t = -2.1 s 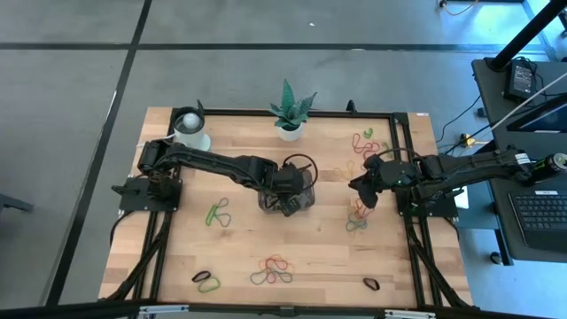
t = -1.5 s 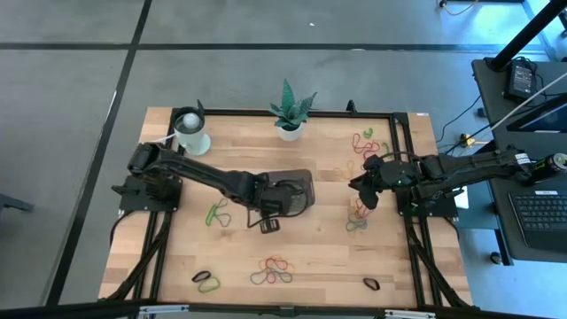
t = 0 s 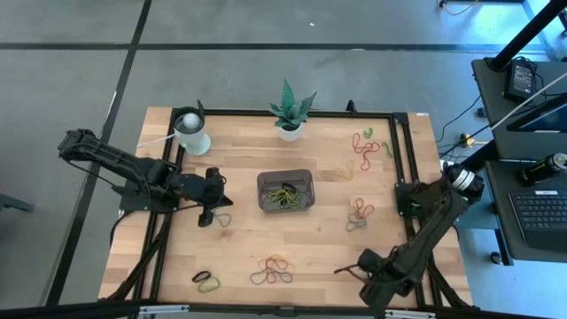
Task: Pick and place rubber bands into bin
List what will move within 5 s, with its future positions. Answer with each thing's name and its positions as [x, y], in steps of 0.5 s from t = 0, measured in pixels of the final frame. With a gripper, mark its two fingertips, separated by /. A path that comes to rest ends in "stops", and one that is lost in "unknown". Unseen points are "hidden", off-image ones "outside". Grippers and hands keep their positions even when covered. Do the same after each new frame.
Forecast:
robot's right gripper: [379, 284]/[384, 277] [374, 288]/[379, 281] [373, 285]/[373, 284] [355, 266]/[355, 266] [311, 213]/[311, 213] [288, 186]/[288, 186] [285, 195]/[285, 195] [284, 197]/[285, 196] [285, 199]/[287, 194] [288, 189]/[290, 185] [322, 188]/[325, 184]

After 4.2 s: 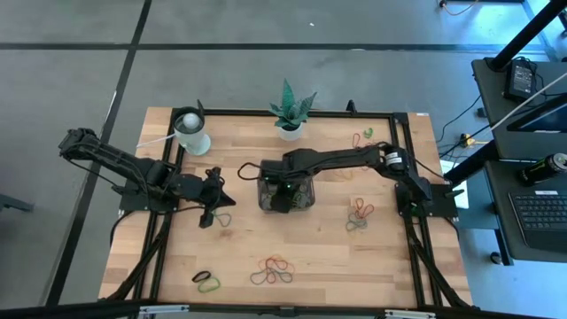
robot's right gripper: [284, 196]/[286, 192] [299, 188]/[301, 183] [336, 190]/[340, 187] [347, 176]/[351, 174] [356, 128]/[360, 126] [367, 127]/[376, 125] [367, 138]/[378, 135] [368, 135]/[370, 135] [372, 135]/[372, 135] [358, 136]/[359, 136] [307, 163]/[307, 163]

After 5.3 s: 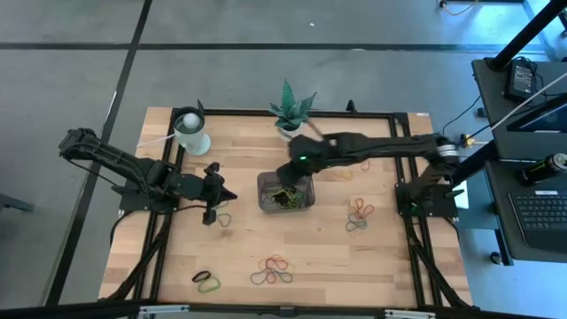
robot's left gripper: [237, 198]/[237, 198] [236, 200]/[236, 200] [235, 201]/[235, 201] [235, 201]/[235, 201] [234, 202]/[234, 202] [234, 202]/[234, 202] [242, 207]/[242, 207] [263, 235]/[263, 235] [267, 261]/[267, 262] [271, 255]/[272, 260] [270, 261]/[271, 264]
robot's right gripper: [288, 172]/[288, 172] [284, 191]/[285, 191] [287, 197]/[288, 197] [285, 196]/[290, 192] [290, 187]/[296, 181] [324, 193]/[325, 192] [357, 206]/[357, 206] stops

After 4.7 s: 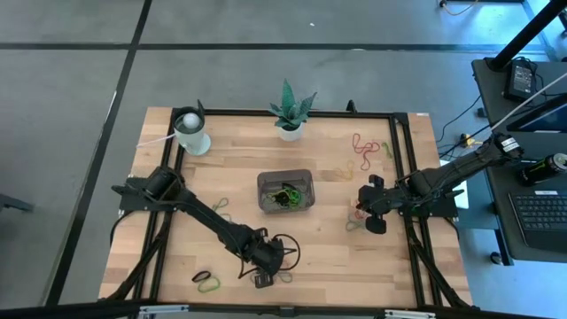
red rubber band: hidden hidden [276, 255] hidden hidden hidden hidden [276, 194] stops
robot's left gripper: [271, 260]/[272, 266] [270, 262]/[270, 263] [271, 258]/[271, 258] [277, 218]/[277, 218] [286, 178]/[286, 178] [282, 191]/[282, 191] [284, 184]/[284, 190] [279, 167]/[278, 171] [252, 175]/[252, 175] [240, 172]/[240, 172] [239, 169]/[239, 169]
robot's right gripper: [357, 209]/[357, 208] [357, 209]/[357, 208] [357, 209]/[357, 209] [357, 209]/[357, 209] [355, 204]/[355, 203] [353, 201]/[353, 200] [353, 201]/[354, 200] [353, 200]/[353, 200] [342, 191]/[342, 190] [340, 158]/[340, 158] [343, 163]/[345, 160]

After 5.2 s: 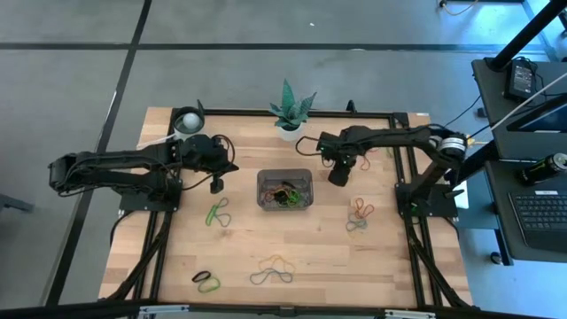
robot's left gripper: [239, 169]/[239, 169] [239, 170]/[239, 170] [239, 169]/[239, 169] [239, 169]/[239, 169] [239, 168]/[239, 168] [238, 166]/[238, 166] [239, 170]/[239, 170] [239, 170]/[239, 170] [239, 171]/[239, 171] [239, 172]/[239, 172] [235, 207]/[235, 207]
robot's right gripper: [341, 170]/[344, 165] [347, 183]/[351, 176] [347, 179]/[347, 179] [351, 170]/[351, 170] [341, 162]/[341, 162] [293, 161]/[293, 161] [285, 179]/[285, 179] [285, 191]/[286, 190] [289, 189]/[290, 184] [326, 180]/[326, 179] [354, 182]/[355, 181]

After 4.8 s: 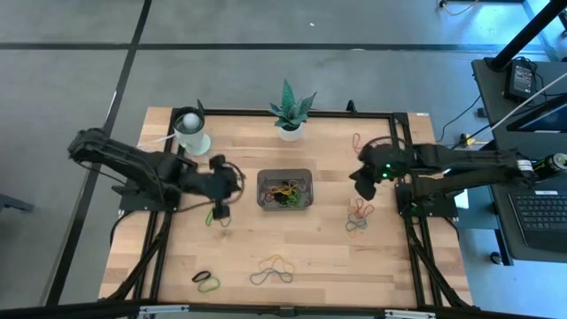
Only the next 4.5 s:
robot's left gripper: [241, 189]/[241, 189] [223, 237]/[223, 237] [203, 262]/[205, 265] [199, 269]/[203, 275] [203, 276]/[203, 276] [227, 243]/[227, 243] [268, 182]/[268, 182] [277, 177]/[277, 177] [277, 187]/[277, 187] [276, 183]/[276, 187]
robot's right gripper: [349, 179]/[350, 178] [357, 187]/[357, 187] [357, 188]/[357, 188] [357, 188]/[357, 188] [357, 190]/[357, 189] [356, 189]/[356, 189] [353, 186]/[353, 186] [352, 181]/[352, 180] stops

